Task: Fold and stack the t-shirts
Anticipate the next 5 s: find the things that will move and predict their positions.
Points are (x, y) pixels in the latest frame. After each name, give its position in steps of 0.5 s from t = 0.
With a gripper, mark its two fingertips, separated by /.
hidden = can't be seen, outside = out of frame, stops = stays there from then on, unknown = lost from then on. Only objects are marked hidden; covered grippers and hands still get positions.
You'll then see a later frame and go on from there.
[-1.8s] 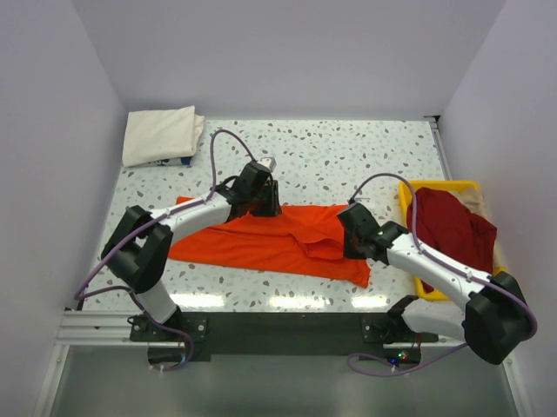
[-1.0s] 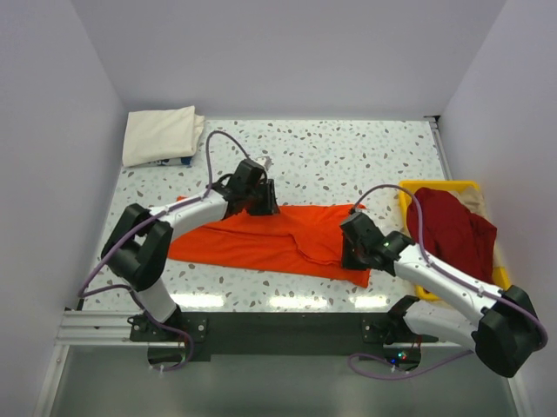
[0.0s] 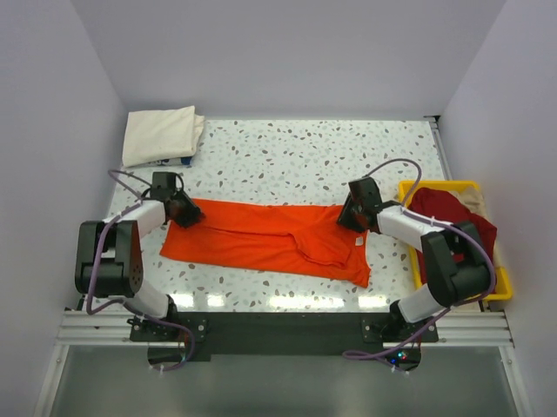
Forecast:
orange t-shirt: (273, 240) (272, 235) (277, 216) (282, 213) (283, 214) (291, 213) (303, 209) (307, 206) stops
robot's left gripper: (199, 220)/(204, 216) (195, 222)/(199, 218) (217, 230)/(221, 226) (229, 243)/(236, 238) (247, 239)/(255, 239) (266, 256)/(270, 257) (306, 248)/(314, 249) (282, 224)/(294, 224) (257, 253)/(267, 253) (257, 264)/(266, 264) (259, 269)/(268, 270)
robot's right gripper: (338, 222)/(346, 225) (335, 211)/(342, 215) (316, 167)/(323, 171) (304, 147)/(315, 150) (321, 155)/(333, 158) (324, 168)/(335, 170) (317, 145)/(328, 146) (316, 141)/(332, 142) (322, 222)/(337, 225) (328, 266)/(342, 269) (325, 283)/(338, 287)

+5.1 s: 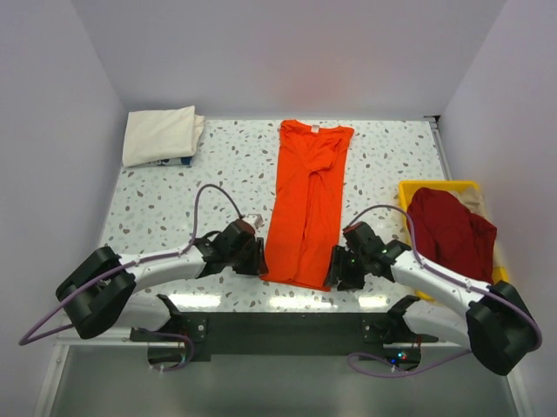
orange t-shirt: (307, 206) (307, 206) (310, 211) (310, 213) (311, 196) (311, 185) stops
robot's left gripper: (259, 270)/(268, 271) (265, 279)/(266, 279) (269, 287)/(269, 287) (273, 295)/(273, 295) (292, 222)/(292, 222) (283, 198)/(283, 198) (283, 181)/(283, 181) (281, 181)/(282, 180) (274, 172)/(279, 171) (299, 190)/(299, 190) (297, 179)/(298, 179)
robot's right gripper: (324, 285)/(336, 288) (323, 288)/(330, 290) (335, 294)/(335, 294) (341, 293)/(341, 293) (329, 231)/(329, 231) (334, 196)/(334, 196) (335, 183)/(335, 183) (338, 182)/(339, 182) (338, 171)/(345, 175) (326, 191)/(328, 192) (320, 182)/(322, 183)

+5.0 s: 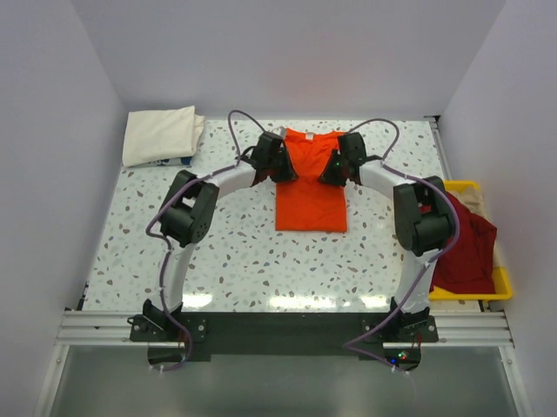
orange t-shirt: (311, 181) (311, 181) (311, 181) (311, 181) (311, 181) (311, 181) (312, 183) (313, 191) (305, 214) (306, 218) (306, 219)
robot's left gripper: (296, 177)/(297, 177) (283, 168)/(287, 167) (263, 183)/(271, 180) (273, 230)/(284, 227) (279, 228)/(285, 226) (282, 227)/(282, 227) (277, 229)/(277, 229) (273, 235)/(273, 235) (262, 267)/(263, 267) (257, 271)/(268, 269) (263, 272)/(271, 270)
robot's right gripper: (320, 180)/(322, 181) (324, 171)/(327, 173) (336, 178)/(345, 182) (347, 233)/(356, 238) (343, 226)/(351, 231) (340, 227)/(344, 229) (348, 230)/(348, 230) (349, 239)/(349, 239) (342, 267)/(343, 267) (343, 279)/(352, 283) (342, 272)/(350, 277)

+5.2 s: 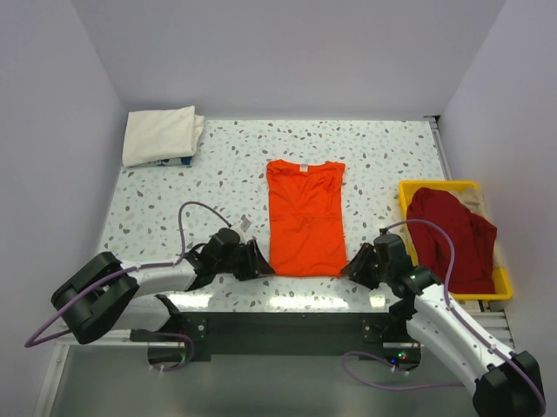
orange t-shirt: (306, 219) (306, 219) (305, 222) (304, 224) (303, 215) (303, 202) (302, 190) (298, 185) stops
robot's left gripper: (266, 274)/(274, 272) (272, 275)/(277, 274) (272, 275)/(272, 275) (264, 280)/(264, 280) (275, 237)/(275, 237) (272, 189)/(272, 189) (270, 160)/(270, 160) (251, 153)/(259, 147) (270, 152)/(270, 152) (279, 165)/(279, 165) (276, 163)/(276, 162)
robot's right gripper: (341, 272)/(349, 277) (340, 271)/(346, 275) (342, 273)/(342, 273) (345, 278)/(345, 278) (343, 244)/(343, 244) (338, 193)/(338, 193) (333, 163)/(333, 163) (328, 156)/(339, 164) (321, 156)/(327, 159) (312, 170)/(313, 172) (320, 162)/(322, 165)

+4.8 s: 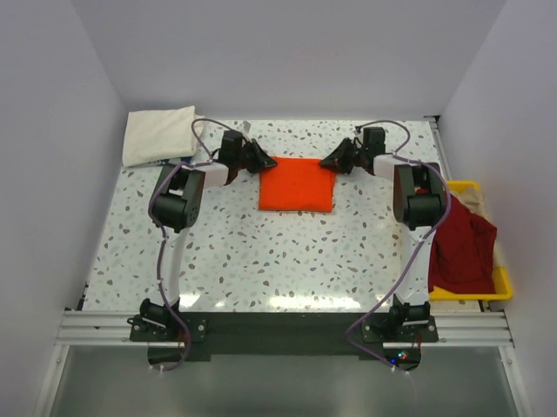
orange t-shirt: (298, 183) (298, 183) (298, 183) (299, 182) (299, 181) (298, 181) (256, 161) (214, 138) (191, 120) (184, 116) (176, 111)
robot's left gripper: (276, 163)/(276, 163) (267, 153)/(269, 152) (252, 168)/(264, 160) (254, 181)/(269, 175) (261, 178)/(274, 174) (273, 174)/(273, 174) (232, 144)/(232, 144) (198, 112)/(198, 112) (183, 92)/(183, 92) (166, 89)/(166, 89) (158, 82)/(158, 82)
robot's right gripper: (320, 163)/(322, 166) (319, 159)/(322, 164) (319, 156)/(321, 161) (320, 152)/(324, 159) (331, 136)/(336, 142) (316, 178)/(323, 184) (318, 204)/(327, 206) (323, 215)/(332, 217) (322, 217)/(331, 219) (319, 215)/(328, 217) (315, 215)/(324, 217)

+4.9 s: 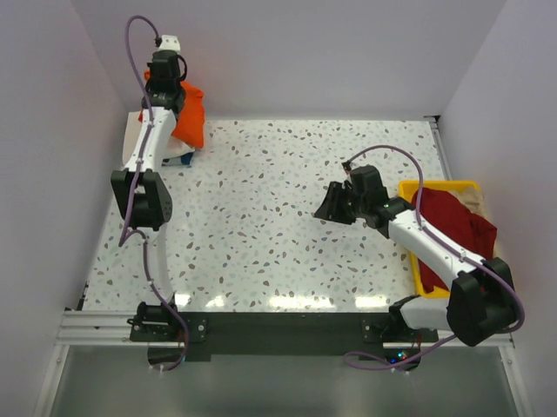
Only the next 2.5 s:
orange t-shirt: (176, 111) (174, 108) (167, 122) (161, 134) stops
robot's left gripper: (157, 83)/(157, 83) (157, 76)/(157, 76) (146, 90)/(151, 89) (122, 105)/(149, 97) (168, 134)/(195, 123) (226, 191)/(254, 188)
robot's right gripper: (315, 215)/(325, 217) (314, 216)/(323, 218) (313, 216)/(322, 218) (312, 217)/(322, 218) (313, 213)/(323, 214) (324, 202)/(337, 202)

